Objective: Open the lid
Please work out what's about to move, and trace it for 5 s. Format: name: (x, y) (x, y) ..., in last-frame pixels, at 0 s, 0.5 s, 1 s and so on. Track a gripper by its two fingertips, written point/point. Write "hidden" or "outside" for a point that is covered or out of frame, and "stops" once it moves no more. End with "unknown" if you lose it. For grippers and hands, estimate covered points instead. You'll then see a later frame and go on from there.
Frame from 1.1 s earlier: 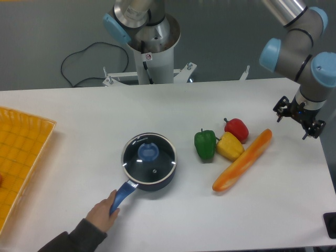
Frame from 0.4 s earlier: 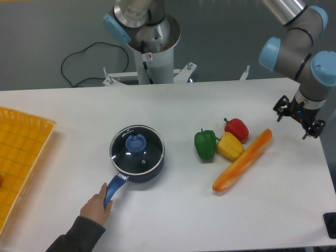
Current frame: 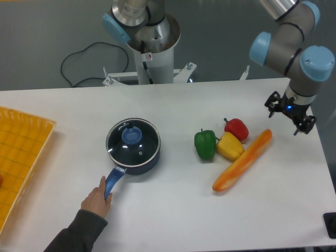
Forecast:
gripper: (295, 134)/(272, 117) (294, 125)/(268, 112) (280, 121)/(256, 109) (247, 111)/(222, 98) (211, 103)/(186, 91) (183, 99)/(156, 92) (163, 105)/(136, 100) (154, 114)/(126, 111) (148, 122)/(120, 119) (145, 127)/(117, 125) (147, 132)/(119, 131)

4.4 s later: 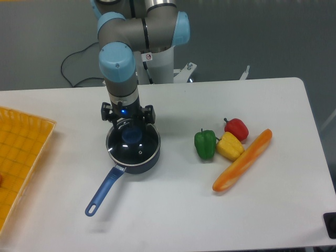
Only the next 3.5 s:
glass lid with blue knob: (133, 141) (133, 141) (133, 141) (133, 142) (133, 142) (136, 141) (142, 139) (146, 138)
gripper: (145, 127)/(117, 125) (147, 131)/(119, 130) (146, 134)/(118, 133) (144, 135)/(120, 134) (141, 136)/(123, 136) (140, 137)/(125, 137) (143, 136)/(128, 135) (162, 129)/(148, 128)

